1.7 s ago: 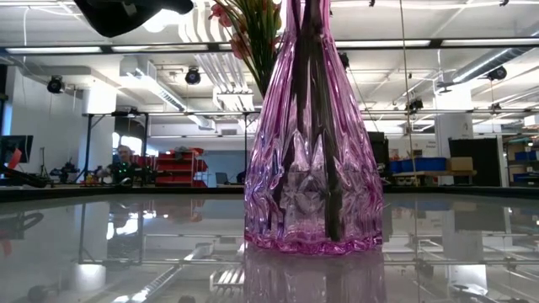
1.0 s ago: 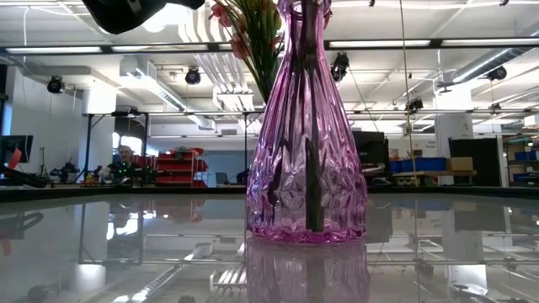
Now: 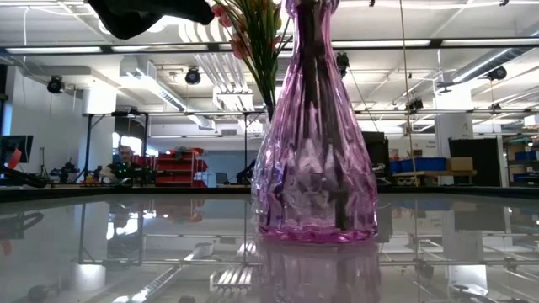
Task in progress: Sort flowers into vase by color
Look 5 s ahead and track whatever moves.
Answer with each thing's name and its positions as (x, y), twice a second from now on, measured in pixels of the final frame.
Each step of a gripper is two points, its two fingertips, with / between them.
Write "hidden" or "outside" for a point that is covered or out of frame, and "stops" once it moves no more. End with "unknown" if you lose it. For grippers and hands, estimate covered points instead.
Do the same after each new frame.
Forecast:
pink glass vase with flowers: (315, 133) (324, 133) (334, 134) (320, 133) (306, 132) (375, 133) (440, 135) stops
robot's left gripper: (208, 11)/outside (189, 1)/outside (174, 1)/outside outside (129, 7)/outside outside outside outside outside outside outside

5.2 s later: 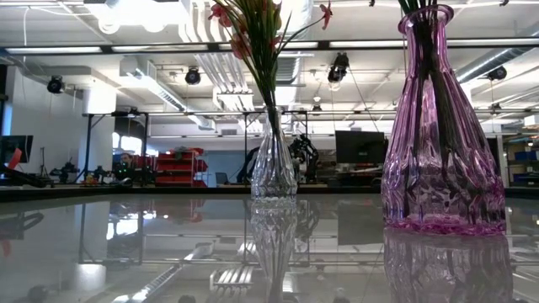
robot's left gripper: outside outside outside outside (153, 3)/outside (160, 25)/(159, 17) (146, 53)/(145, 46) (140, 61)/(141, 56) (133, 75)/(134, 70) (130, 75)/(128, 68) (137, 77)/(135, 70)
robot's right gripper: outside outside outside outside outside outside outside (419, 42)/(419, 42) (421, 66)/(421, 66) (420, 85)/(420, 85) (420, 87)/(420, 87)

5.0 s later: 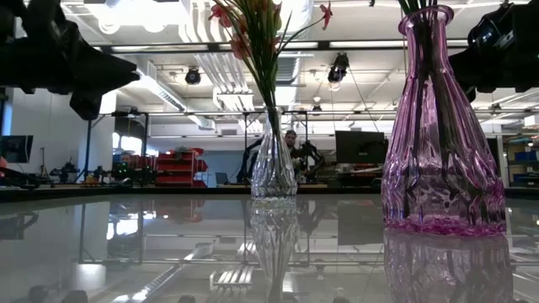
robot's left gripper: (137, 77)/(135, 70) (138, 71)/(136, 64) (132, 51)/(127, 45) (137, 79)/(133, 74) (137, 74)/(132, 69) (140, 78)/(137, 74) (135, 80)/(130, 75) stops

